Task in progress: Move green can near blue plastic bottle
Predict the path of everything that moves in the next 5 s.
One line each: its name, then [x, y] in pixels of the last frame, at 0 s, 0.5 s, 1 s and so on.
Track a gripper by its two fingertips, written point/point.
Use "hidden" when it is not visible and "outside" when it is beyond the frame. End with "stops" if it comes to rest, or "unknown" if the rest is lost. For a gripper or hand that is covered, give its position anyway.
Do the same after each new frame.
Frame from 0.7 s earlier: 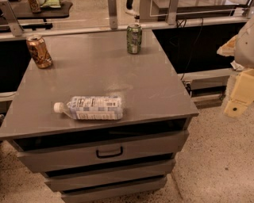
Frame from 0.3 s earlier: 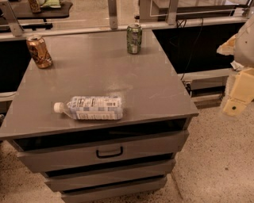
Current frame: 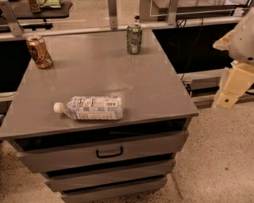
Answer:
robot gripper: [216, 108]/[214, 46] [199, 92]/[205, 37] [180, 78]/[192, 32] [172, 72]/[185, 28] [161, 64]/[177, 25] [148, 55]/[170, 21] [139, 48]/[163, 20] [131, 44]/[156, 22] [125, 42]/[149, 22] [125, 41]/[138, 26] [127, 37]/[132, 29]

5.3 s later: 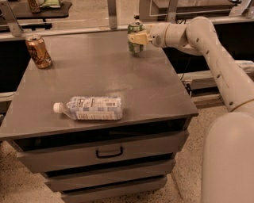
green can: [136, 37] [138, 40] [138, 48] [133, 59] [129, 69] [131, 75] [132, 81] [132, 82] [137, 83] [135, 84] [134, 84]
robot gripper: [129, 37]/[133, 28] [131, 41]/[135, 30] [132, 50]/[136, 37] [128, 62]/[131, 47] [125, 73]/[127, 56] [127, 79]/[127, 61] [129, 85]/[128, 67] [131, 88]/[126, 67] [140, 93]/[123, 63] [152, 91]/[134, 52] [167, 79]/[160, 38]

